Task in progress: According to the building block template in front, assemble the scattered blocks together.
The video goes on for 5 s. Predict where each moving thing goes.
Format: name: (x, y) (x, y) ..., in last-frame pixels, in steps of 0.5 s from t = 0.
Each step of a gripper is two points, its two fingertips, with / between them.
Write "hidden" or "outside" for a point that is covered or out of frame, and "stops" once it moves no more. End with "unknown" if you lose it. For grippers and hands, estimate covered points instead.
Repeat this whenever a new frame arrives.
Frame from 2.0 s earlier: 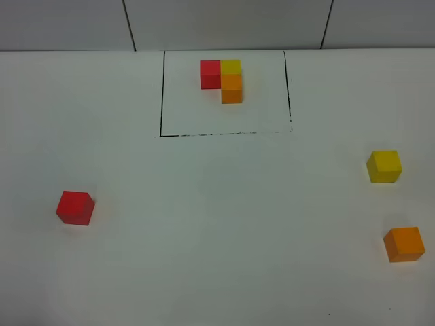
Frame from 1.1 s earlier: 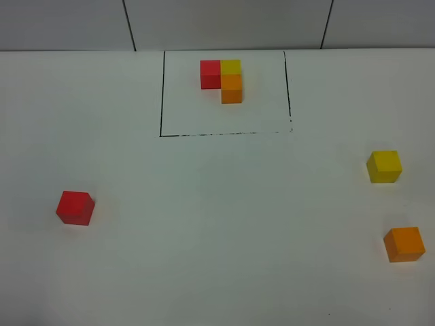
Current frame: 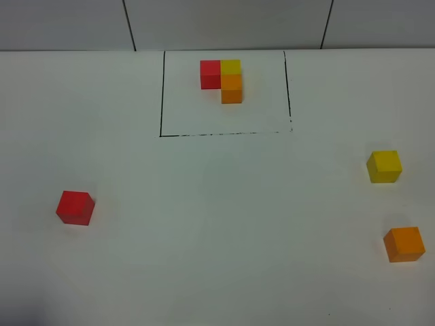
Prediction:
red cube: (75, 208) (75, 208) (75, 208) (75, 208) (75, 208) (75, 208) (75, 208) (75, 208) (74, 208) (132, 186) (200, 160)
left gripper: outside (8, 224)/(0, 225) (44, 207)/(0, 206) (72, 202)/(13, 201) (87, 207)/(27, 205) (97, 215)/(40, 213) (101, 221)/(49, 219) (95, 223)/(53, 220) (89, 225)/(57, 221) (138, 206)/(119, 193) (198, 184)/(193, 159)

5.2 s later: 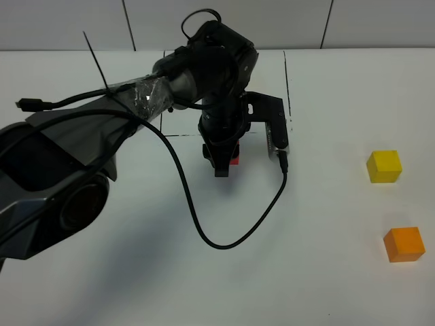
red cube: (228, 149) (236, 149) (240, 151) (245, 152) (244, 154) (243, 156) stops
left gripper: (222, 175)/(222, 146) (229, 175)/(230, 146) (233, 176)/(233, 147) (236, 177)/(237, 148) (236, 179)/(237, 150) (235, 181)/(236, 152) (235, 183)/(236, 148) (235, 183)/(236, 137) (221, 122)/(208, 93) (110, 68)/(71, 43) (35, 112)/(0, 105)

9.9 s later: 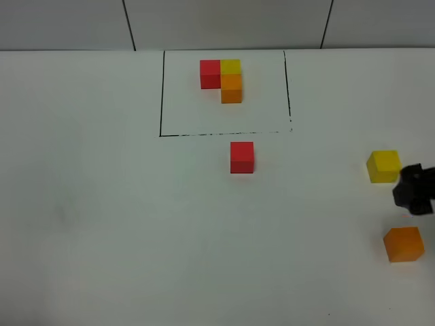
yellow cube: (384, 166) (384, 166) (384, 166) (384, 166) (384, 166) (377, 165) (350, 161) (323, 158) (296, 157) (275, 156) (274, 156)
right gripper: (401, 205)/(434, 202) (358, 165)/(416, 151) (358, 169)/(418, 159) (359, 173)/(420, 167) (365, 179)/(409, 176) (365, 184)/(393, 177) (348, 186)/(362, 163) (328, 184)/(333, 154) (305, 180)/(306, 151) (289, 177)/(286, 148) (287, 178)/(284, 149)

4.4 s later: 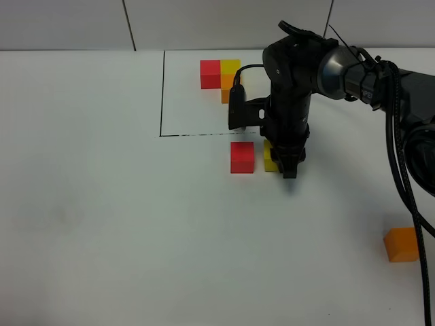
yellow cube: (276, 156) (274, 156) (273, 156) (271, 157) (268, 158) (267, 158) (267, 158) (262, 158) stops
right gripper: (290, 177)/(286, 148) (287, 177)/(284, 149) (285, 178)/(282, 149) (283, 179)/(281, 150) (281, 180)/(279, 151) (280, 181)/(277, 151) (280, 181)/(277, 151) (277, 182)/(273, 152) (277, 182)/(273, 152) (279, 182)/(273, 151) (276, 174)/(282, 140)

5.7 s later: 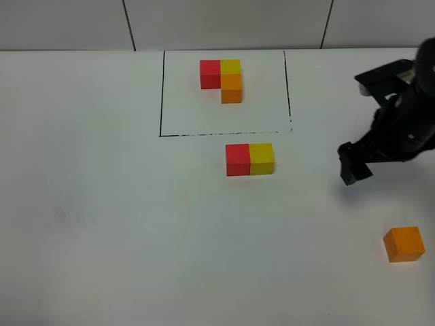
orange cube: (404, 244) (404, 244) (404, 244) (408, 244) (353, 234) (306, 217) (273, 198) (268, 190) (265, 188) (264, 185) (263, 182)
right gripper: (349, 183)/(393, 156) (382, 250)/(433, 242) (376, 261)/(434, 256) (392, 260)/(426, 258) (338, 250)/(371, 250) (291, 233)/(324, 233) (258, 214)/(290, 212) (253, 206)/(284, 203) (250, 205)/(280, 203) (249, 202)/(278, 200) (248, 198)/(276, 197)

